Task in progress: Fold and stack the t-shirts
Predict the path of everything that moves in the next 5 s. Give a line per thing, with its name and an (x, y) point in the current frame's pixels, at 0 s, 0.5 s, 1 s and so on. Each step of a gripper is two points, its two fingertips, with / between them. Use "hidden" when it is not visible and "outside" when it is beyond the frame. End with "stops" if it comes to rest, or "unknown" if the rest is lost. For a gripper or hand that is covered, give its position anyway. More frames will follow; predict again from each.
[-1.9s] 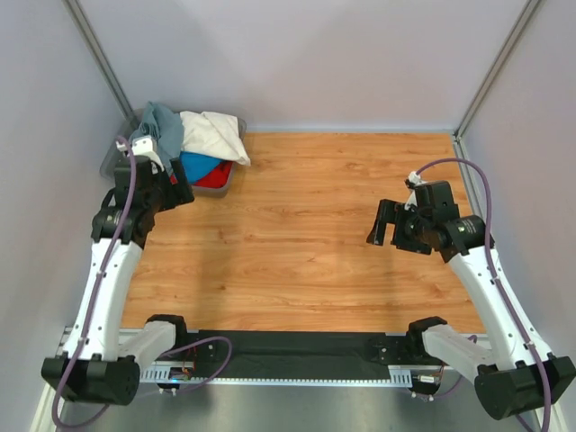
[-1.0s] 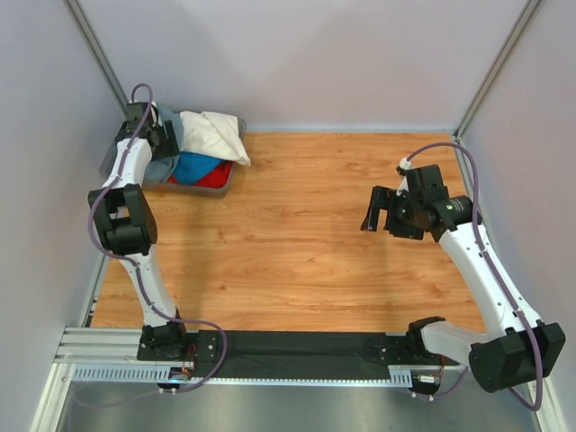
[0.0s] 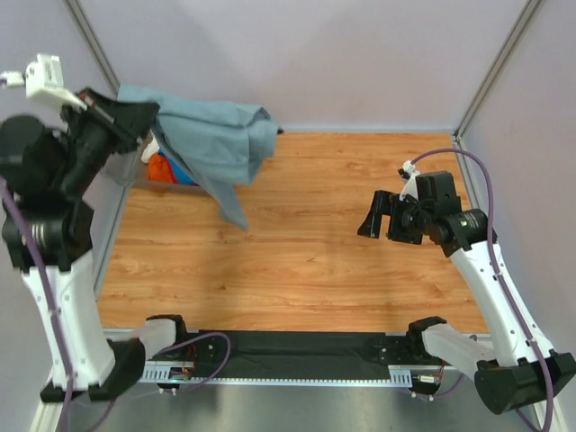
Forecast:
grey-blue t-shirt: (214, 142) (277, 310) (277, 311) (281, 309) (290, 306) (295, 304) (296, 304) (296, 303) (304, 288) (274, 225) (234, 169)
robot's left gripper: (158, 103)/(159, 103) (200, 284)/(220, 272) (210, 294)/(225, 284) (203, 285)/(220, 275) (255, 259)/(277, 266) (264, 323)/(281, 339) (277, 341)/(286, 349) (273, 339)/(277, 343) (270, 329)/(270, 329) (189, 189)/(189, 189) (80, 158)/(80, 158)
robot's right gripper: (359, 232)/(387, 236) (333, 276)/(358, 274) (281, 322)/(300, 313) (275, 308)/(275, 308) (317, 230)/(317, 230) (341, 262)/(341, 262) (343, 264)/(343, 264) (346, 265)/(346, 265) (351, 259)/(351, 259) (318, 123)/(318, 123) (347, 37)/(347, 37)

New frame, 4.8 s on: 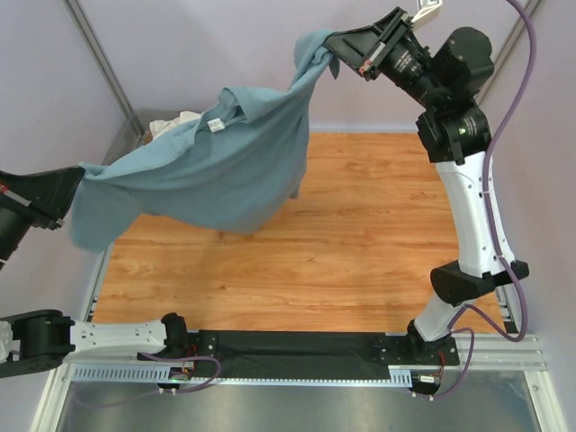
grey-blue t-shirt: (211, 161) (284, 186) (308, 219) (329, 248) (327, 247) (328, 235) (330, 226) (330, 226) (330, 226) (330, 226) (326, 217)
robot's left gripper: (85, 165)/(85, 165) (236, 211)/(236, 211) (321, 267)/(340, 285) (239, 231)/(257, 232) (249, 257)/(266, 256) (266, 264)/(284, 261) (245, 229)/(265, 228) (192, 251)/(209, 243) (195, 260)/(209, 252) (195, 260)/(206, 254) (201, 253)/(201, 253)
robot's right gripper: (327, 35)/(327, 35) (383, 114)/(383, 114) (408, 170)/(428, 182) (374, 236)/(396, 247) (378, 236)/(398, 245) (362, 186)/(382, 193) (376, 199)/(403, 208) (369, 273)/(388, 281) (366, 258)/(384, 267) (366, 258)/(383, 266) (364, 238)/(374, 243)

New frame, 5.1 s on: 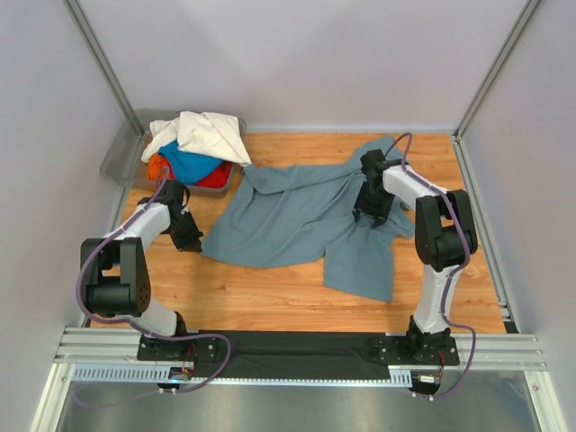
grey-blue t-shirt: (324, 213) (324, 213) (324, 213) (324, 213) (331, 194) (331, 172) (362, 230) (345, 259) (326, 221) (335, 200) (348, 179)
robot's left gripper: (200, 250)/(200, 250) (203, 248)/(203, 248) (204, 248)/(204, 248) (203, 248)/(203, 248) (197, 207)/(197, 207) (171, 120)/(171, 120) (105, 117)/(105, 117) (132, 92)/(132, 92) (210, 106)/(210, 106) (228, 120)/(228, 120) (225, 96)/(225, 96)
robot's right gripper: (359, 221)/(374, 227) (385, 276)/(400, 285) (381, 294)/(393, 304) (387, 298)/(387, 298) (417, 201)/(417, 201) (532, 114)/(533, 115) outside outside (469, 98)/(469, 98) (453, 113)/(453, 113) (500, 88)/(500, 88)

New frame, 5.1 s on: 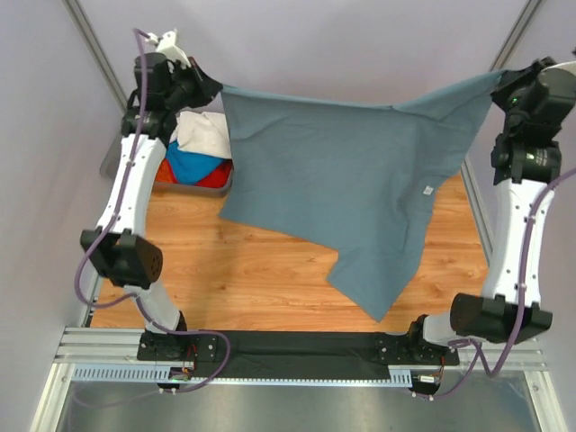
grey-blue t-shirt: (350, 175) (340, 202) (320, 246) (318, 278) (316, 274) (314, 280) (307, 289) (306, 293) (306, 293) (307, 291) (311, 278)
robot's left gripper: (220, 85)/(220, 85) (95, 75)/(95, 75) (63, 98)/(63, 98) (202, 154)/(202, 154) (221, 165)/(221, 165) (217, 171)/(217, 171) (209, 189)/(209, 189) (205, 210)/(205, 210) (205, 217)/(205, 217) (208, 210)/(208, 210) (217, 170)/(217, 170)
robot's right gripper: (512, 74)/(512, 74) outside outside (462, 151)/(462, 151) (436, 175)/(436, 175) (436, 202)/(436, 202) (421, 269)/(421, 269) (415, 290)/(415, 290) (414, 291)/(415, 292) (418, 282)/(418, 282) (439, 212)/(439, 212)

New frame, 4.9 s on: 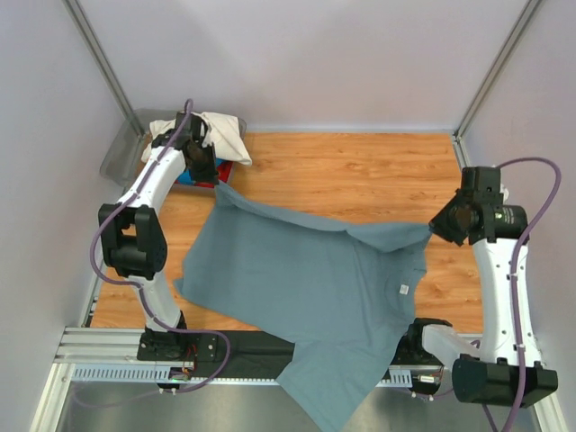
grey-blue t-shirt: (310, 286) (315, 243) (388, 236) (350, 197) (352, 201) (355, 205) (346, 225) (358, 231) (353, 209) (349, 210) (347, 212)
robot's left gripper: (218, 183)/(218, 183) (194, 109)/(194, 109) (134, 93)/(134, 93) (141, 71)/(141, 71) (169, 36)/(169, 36) (112, 67)/(112, 67) (174, 65)/(174, 65) (258, 140)/(258, 140) (269, 129)/(269, 129) (265, 132)/(265, 132) (262, 133)/(262, 133)
robot's right gripper: (434, 230)/(434, 230) (479, 157)/(479, 157) outside outside outside outside outside (478, 132)/(478, 132) (464, 147)/(464, 147) (452, 187)/(452, 187) (444, 199)/(444, 199)

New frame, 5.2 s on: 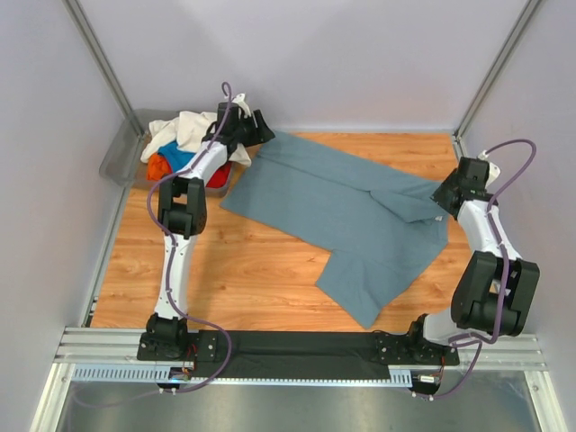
grey-blue t-shirt: (347, 212) (347, 212) (348, 213) (354, 221) (363, 229) stops
robot's left gripper: (261, 139)/(273, 136) (270, 140)/(279, 139) (278, 205)/(284, 205) (286, 237)/(293, 237) (275, 229)/(290, 229) (266, 203)/(272, 203) (254, 202)/(260, 203) (246, 210)/(254, 210) (247, 205)/(253, 205) stops
robot's right gripper: (438, 199)/(451, 208) (419, 199)/(438, 215) (412, 210)/(429, 227) (417, 207)/(437, 220) (425, 191)/(450, 204) (434, 194)/(441, 201) (440, 191)/(452, 202) (438, 195)/(452, 207) (437, 195)/(451, 207) (442, 194)/(452, 204) (444, 199)/(445, 200)

